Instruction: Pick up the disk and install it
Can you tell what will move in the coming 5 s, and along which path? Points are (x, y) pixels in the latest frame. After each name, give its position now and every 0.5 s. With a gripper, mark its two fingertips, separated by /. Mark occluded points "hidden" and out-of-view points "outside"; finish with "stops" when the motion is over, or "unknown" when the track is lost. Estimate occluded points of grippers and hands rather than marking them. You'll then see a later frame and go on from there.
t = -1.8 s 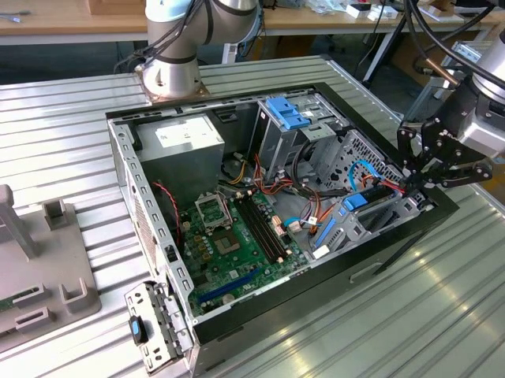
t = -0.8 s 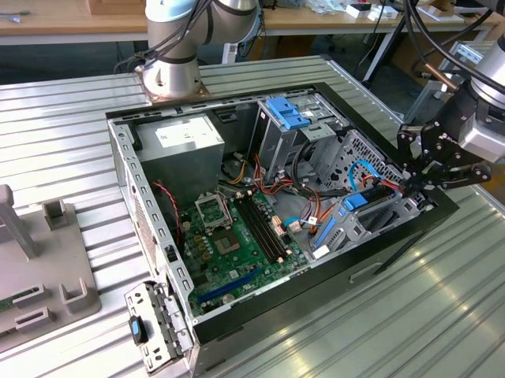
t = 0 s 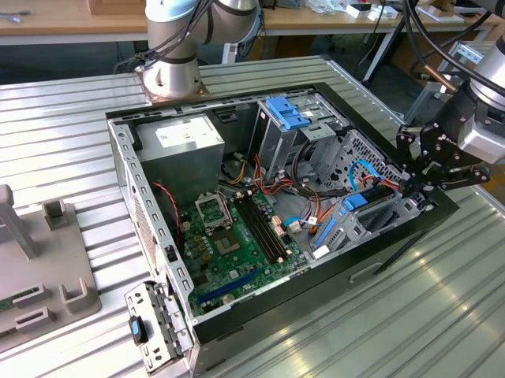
black two-finger gripper: (400, 187)/(405, 196) (400, 188)/(404, 196) (400, 188)/(404, 196) (400, 188)/(404, 196) (400, 187)/(403, 195) (398, 184)/(401, 192) (396, 184)/(400, 191) (395, 184)/(398, 191) (392, 185)/(395, 192) (389, 185)/(393, 192) (387, 185)/(391, 192)

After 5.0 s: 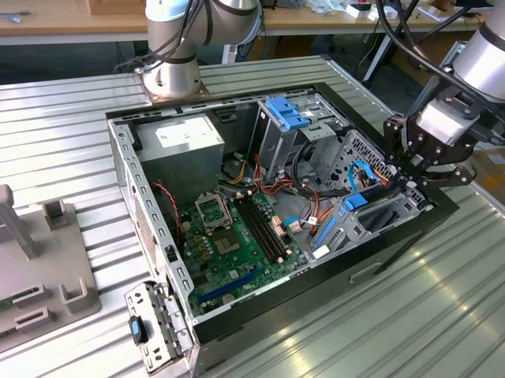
black two-finger gripper: (387, 185)/(391, 192) (387, 185)/(391, 192) (387, 185)/(390, 192) (386, 186)/(390, 193) (384, 185)/(388, 192) (382, 184)/(386, 191) (379, 183)/(384, 190) (377, 182)/(381, 189) stops

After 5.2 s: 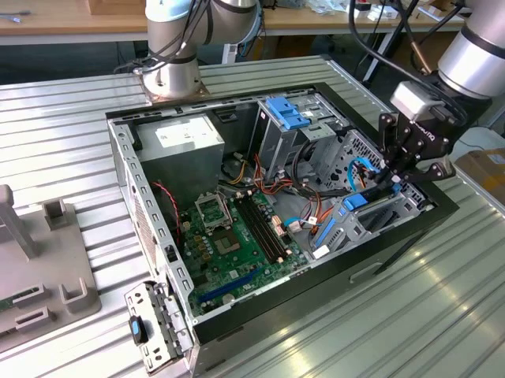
black two-finger gripper: (376, 180)/(380, 187) (375, 180)/(379, 187) (374, 180)/(379, 187) (374, 181)/(378, 188) (373, 181)/(378, 188) (373, 181)/(378, 188) (372, 181)/(378, 188) (374, 178)/(380, 187) (375, 175)/(382, 185) (376, 172)/(384, 184) (378, 168)/(386, 182)

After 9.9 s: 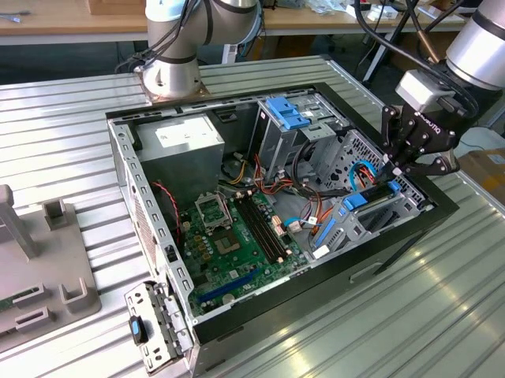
black two-finger gripper: (378, 176)/(383, 183) (373, 169)/(379, 178) (369, 164)/(376, 174) (368, 165)/(377, 177) (369, 168)/(378, 181) (370, 170)/(377, 179) (370, 171)/(376, 178) (369, 173)/(375, 180) (370, 177)/(376, 184) stops

